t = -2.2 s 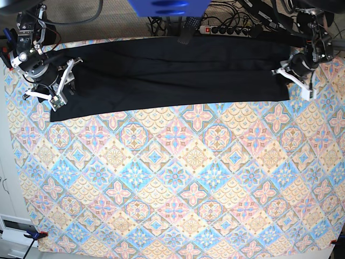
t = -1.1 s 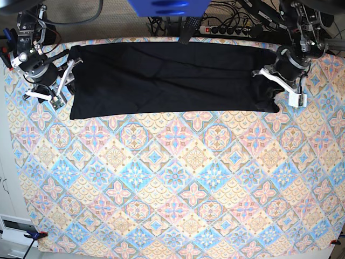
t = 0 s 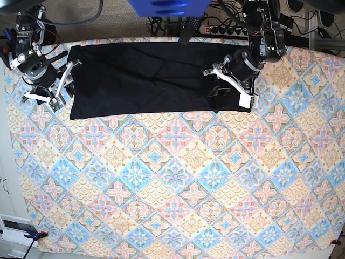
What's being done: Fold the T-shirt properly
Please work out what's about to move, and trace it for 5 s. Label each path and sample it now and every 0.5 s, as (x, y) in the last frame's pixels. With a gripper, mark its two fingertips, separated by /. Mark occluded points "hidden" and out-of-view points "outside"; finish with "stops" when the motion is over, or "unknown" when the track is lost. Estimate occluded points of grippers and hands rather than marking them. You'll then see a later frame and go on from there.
black T-shirt: (158, 79) (159, 79) (159, 79) (159, 79) (159, 79) (159, 79) (159, 79) (159, 79) (160, 78) (157, 80) (143, 88)
robot's left gripper: (214, 91)/(205, 91) (262, 91)/(252, 91) (235, 77)/(226, 77) (208, 60)/(199, 56) (255, 86)/(245, 84) stops
robot's right gripper: (70, 88)/(59, 95) (67, 89)/(55, 96) (67, 89)/(55, 96) (67, 89)/(55, 95) (85, 102)/(74, 109) (78, 89)/(64, 91) (80, 90)/(63, 91) (91, 83)/(75, 86) (109, 81)/(93, 85) (102, 76)/(101, 77) (73, 100)/(71, 100)

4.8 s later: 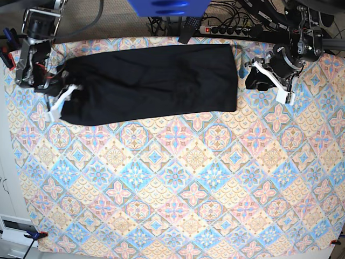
black T-shirt: (151, 83) (130, 96) (146, 97) (172, 94) (177, 92) (179, 91) (181, 90) (182, 89) (181, 90) (182, 94) (183, 98)
robot's left gripper: (256, 85)/(246, 83) (253, 85)/(249, 84) (249, 79)/(249, 79) (246, 76)/(245, 76) (233, 75)/(232, 75) (234, 75)/(233, 75) (235, 74)/(234, 74) (229, 69)/(228, 68) (193, 66)/(193, 65) (204, 72)/(203, 72) (218, 109)/(218, 109)
robot's right gripper: (85, 93)/(83, 93) (64, 110)/(62, 109) (92, 105)/(90, 106) (141, 93)/(139, 95) (177, 99)/(175, 102) (196, 82)/(192, 91) (190, 93)/(186, 108) (145, 122)/(143, 125) (166, 143)/(165, 144) (161, 123)/(160, 125) (122, 106)/(122, 108)

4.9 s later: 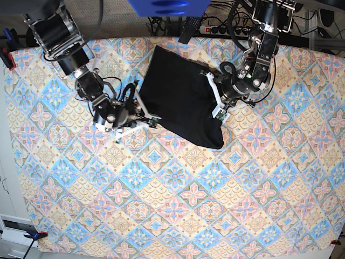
black T-shirt: (182, 97) (188, 103) (188, 103) (184, 110) (181, 118) (179, 121) (179, 121) (171, 125) (123, 136) (103, 140) (103, 140)
robot's left gripper: (216, 99)/(215, 98) (231, 107)/(231, 107) (234, 89)/(233, 88) (213, 125)/(213, 125) (214, 138)/(214, 138) (270, 97)/(270, 97) (265, 75)/(264, 75) (265, 74)/(264, 74) (266, 79)/(265, 79) (266, 74)/(265, 74) (262, 72)/(261, 73)
robot's right gripper: (129, 109)/(128, 111) (124, 111)/(123, 112) (132, 126)/(131, 127) (127, 111)/(126, 112) (148, 91)/(147, 93) (204, 90)/(203, 92) (206, 106)/(206, 106) (185, 109)/(185, 110) (138, 122)/(138, 123) (117, 132)/(116, 132) (101, 116)/(100, 116)

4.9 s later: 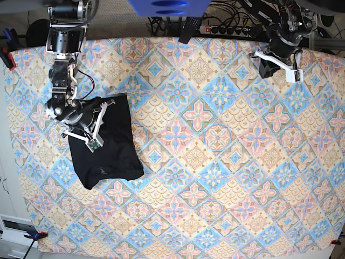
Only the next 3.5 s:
robot's left gripper: (261, 72)/(261, 72) (257, 73)/(257, 73) (256, 69)/(255, 69) (257, 37)/(256, 37) (254, 3)/(254, 3) (231, 0)/(231, 0) (221, 6)/(220, 6) (216, 15)/(216, 14)
robot's right gripper: (102, 122)/(102, 123) (106, 102)/(105, 102) (100, 115)/(100, 115) (58, 58)/(58, 58) (62, 4)/(62, 4) outside outside outside

